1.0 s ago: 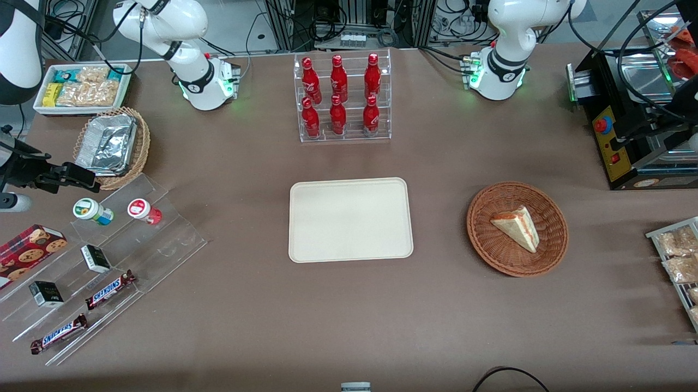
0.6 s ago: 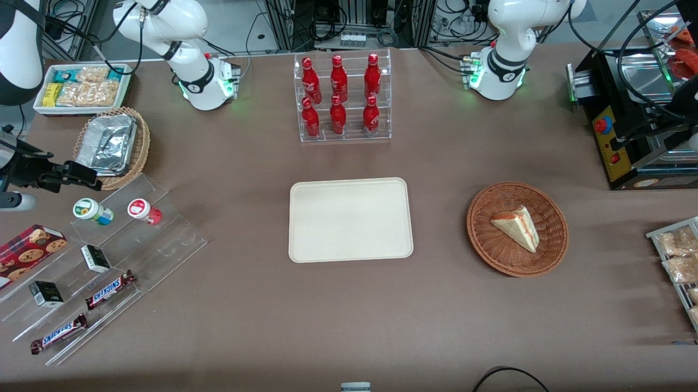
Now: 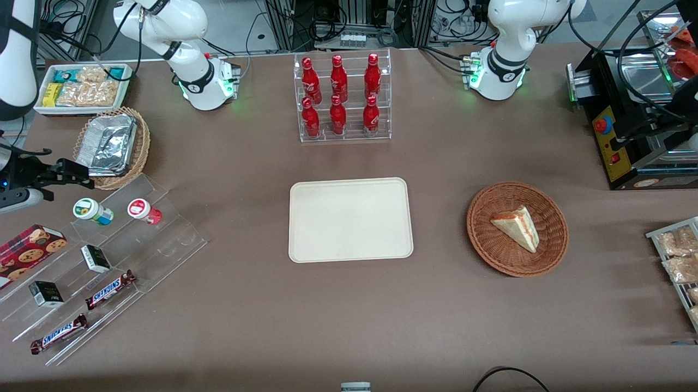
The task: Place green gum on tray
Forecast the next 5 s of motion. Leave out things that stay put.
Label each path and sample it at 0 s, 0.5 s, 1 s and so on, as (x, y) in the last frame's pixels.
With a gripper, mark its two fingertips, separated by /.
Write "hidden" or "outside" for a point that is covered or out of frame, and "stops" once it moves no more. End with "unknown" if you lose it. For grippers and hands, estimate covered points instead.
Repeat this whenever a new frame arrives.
green-labelled gum bottle: (93, 211) (93, 211) (93, 211) (93, 211) (93, 211) (105, 209) (140, 204) (175, 198) (201, 194) hidden hidden
gripper: (55, 197)/(92, 186) (53, 212)/(88, 193) (62, 216)/(94, 197) (66, 218)/(98, 199) (69, 220)/(100, 201) (79, 219)/(98, 207) (65, 216)/(86, 202) (112, 208)/(135, 194) (200, 194)/(223, 185) (273, 190)/(295, 186) (326, 191)/(345, 191)

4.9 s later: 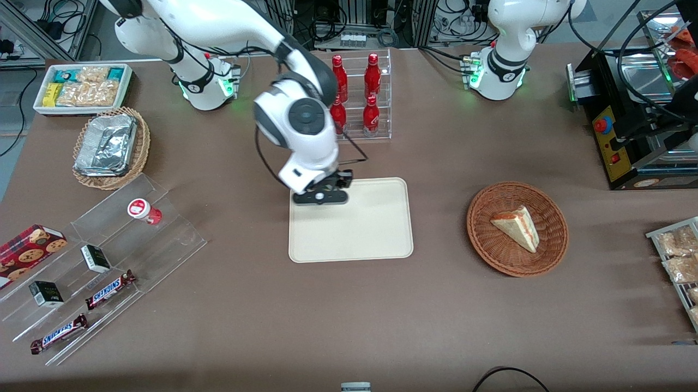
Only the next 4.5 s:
gripper: (316, 191)/(336, 190) (338, 197)/(356, 197) (340, 203)/(358, 204) (339, 204)/(358, 204) (327, 210)/(356, 213) (277, 208)/(311, 212) (180, 187)/(219, 190) (88, 177)/(127, 177) (59, 169)/(96, 168) (45, 169)/(83, 169)

